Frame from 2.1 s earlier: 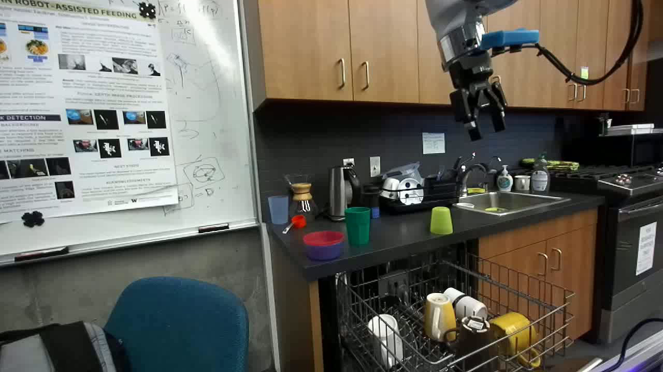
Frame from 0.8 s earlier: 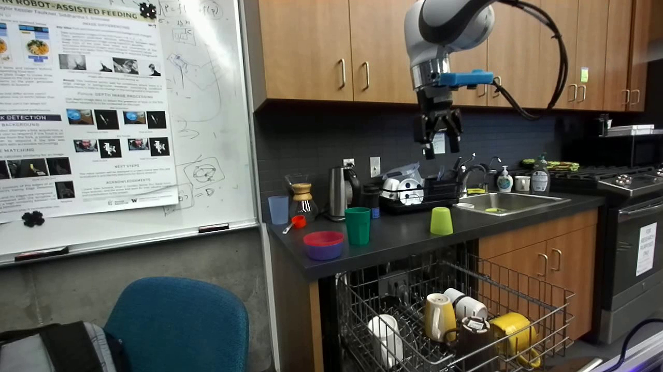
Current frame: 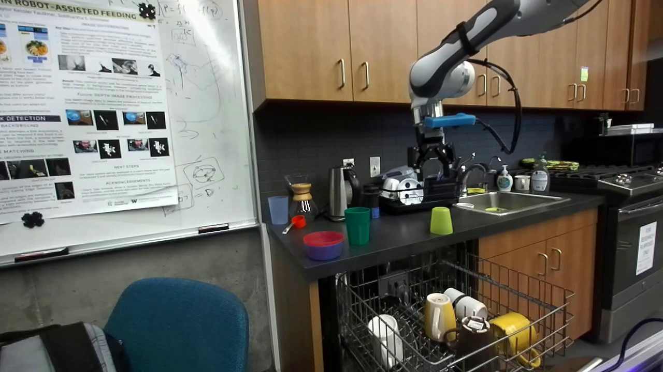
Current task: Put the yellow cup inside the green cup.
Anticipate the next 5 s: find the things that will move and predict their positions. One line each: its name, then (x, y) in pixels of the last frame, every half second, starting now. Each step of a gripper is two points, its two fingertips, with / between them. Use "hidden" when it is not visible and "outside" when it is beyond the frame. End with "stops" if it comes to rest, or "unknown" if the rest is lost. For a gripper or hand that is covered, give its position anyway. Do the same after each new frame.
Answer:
yellow-green plastic cup: (441, 221) (441, 221) (441, 221) (441, 221) (441, 221) (441, 221) (439, 221) (427, 221) (410, 217) (399, 219) (399, 226)
gripper: (446, 179)/(422, 182) (449, 190)/(425, 193) (459, 203)/(434, 206) (461, 212)/(435, 214) (459, 207)/(435, 209) (452, 210)/(427, 212) (448, 217)/(430, 218) (439, 218)/(421, 218) (419, 214)/(400, 210) (408, 214)/(389, 207) (413, 216)/(389, 208)

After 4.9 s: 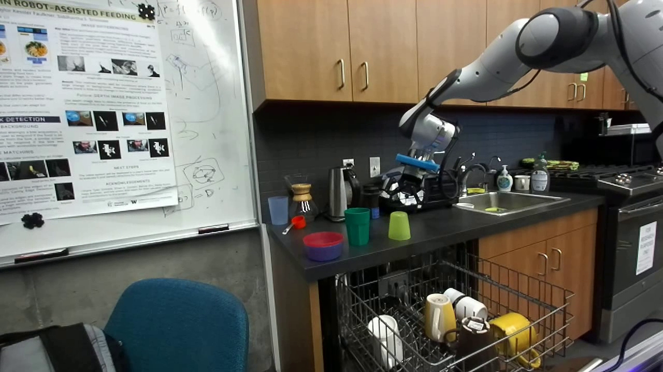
yellow-green plastic cup: (399, 226) (399, 226) (397, 226) (397, 226) (397, 226) (397, 226) (398, 226) (399, 225) (396, 217) (392, 191) (363, 172)
gripper: (412, 215)/(389, 207) (412, 219)/(388, 211) (402, 223)/(388, 218) (410, 224)/(389, 219) (410, 218)/(384, 216) (415, 215)/(391, 217) (413, 219)/(389, 221) (408, 221)/(391, 223) (406, 215)/(388, 215) (404, 190)/(386, 187) (376, 173)/(358, 161)

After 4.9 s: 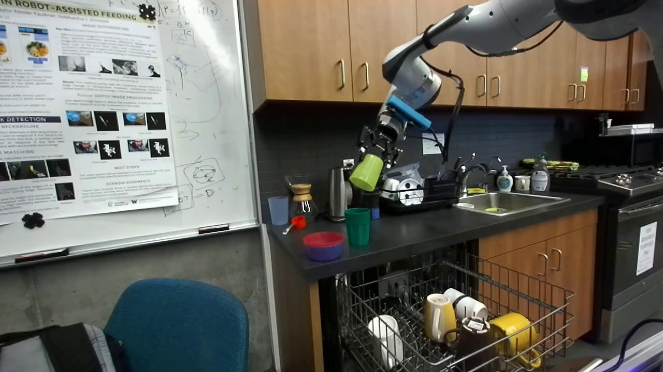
yellow-green plastic cup: (367, 173) (340, 171) (339, 179) (341, 188) (344, 194) (347, 197) (348, 197) (348, 193) (348, 187) stops
gripper: (381, 174)/(363, 163) (352, 173)/(336, 159) (344, 188)/(330, 174) (349, 192)/(336, 178) (354, 198)/(341, 184) (356, 201)/(343, 186) (358, 202)/(346, 188) (357, 196)/(346, 182) (360, 191)/(349, 178) (358, 182)/(347, 172) (358, 185)/(347, 177)

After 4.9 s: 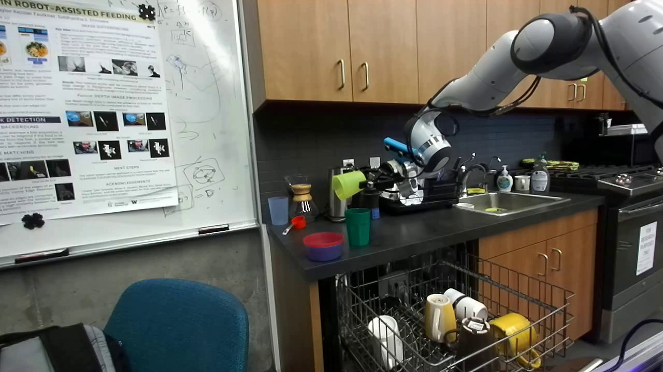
yellow-green plastic cup: (348, 184) (347, 183) (345, 186) (345, 190) (345, 193) (346, 194) (347, 196) (347, 197) (347, 199) stops
gripper: (359, 184)/(348, 176) (356, 183)/(347, 176) (355, 184)/(346, 178) (354, 192)/(345, 186) (354, 192)/(345, 186) (354, 194)/(346, 188) (355, 196)/(346, 190) (354, 196)/(346, 190) (354, 198)/(347, 192) stops

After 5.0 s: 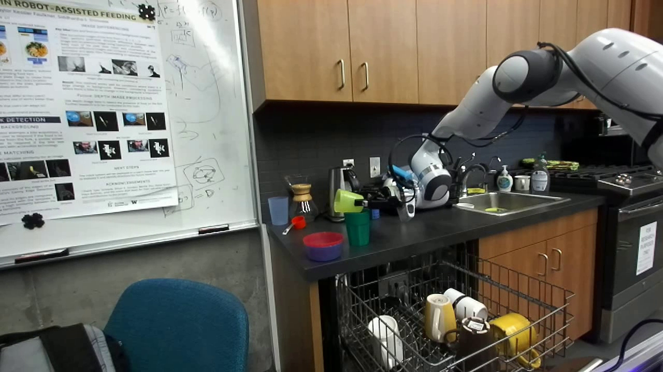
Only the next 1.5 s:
yellow-green plastic cup: (349, 203) (360, 224) stops
gripper: (354, 202)/(347, 194) (355, 200)/(348, 190) (356, 178)/(344, 163) (374, 150)/(349, 133)

